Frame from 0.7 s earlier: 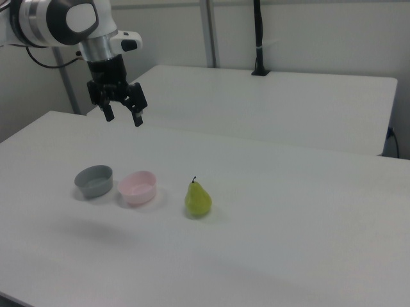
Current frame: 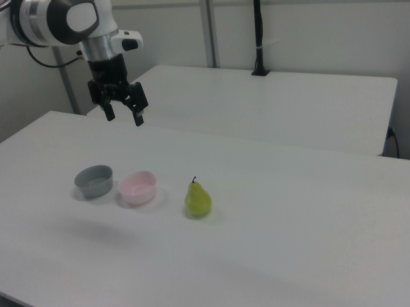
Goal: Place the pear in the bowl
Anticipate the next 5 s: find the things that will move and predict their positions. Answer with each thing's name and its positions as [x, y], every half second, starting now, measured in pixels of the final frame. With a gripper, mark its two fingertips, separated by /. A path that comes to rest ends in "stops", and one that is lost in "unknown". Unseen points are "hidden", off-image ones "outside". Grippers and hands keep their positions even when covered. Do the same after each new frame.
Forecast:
green pear: [198, 199] [198, 199] [198, 199] [198, 199] [198, 199] [198, 199] [198, 199] [198, 199] [196, 185] [191, 153] [168, 139]
gripper: [140, 124]/[113, 120] [141, 125]/[115, 120] [160, 131]/[131, 128] [188, 144]/[158, 141] [203, 171]/[174, 170] [212, 194]/[184, 194] [211, 202]/[183, 201] [211, 203]/[186, 202] [210, 199]/[185, 199] [207, 154]/[181, 155] [181, 140]/[156, 141]

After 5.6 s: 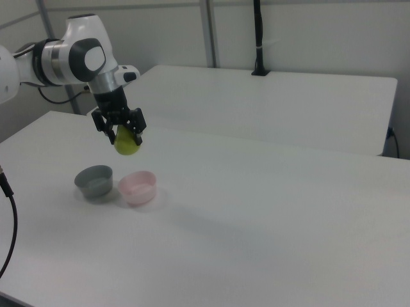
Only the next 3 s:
green pear: [126, 138] [129, 151] [133, 165] [137, 177] [141, 183] stops
gripper: [139, 144]/[116, 143] [141, 169]/[120, 168] [144, 175]/[123, 174] [147, 179]/[126, 178] [148, 179]/[125, 178] [144, 163]/[120, 163] [147, 141]/[123, 140]

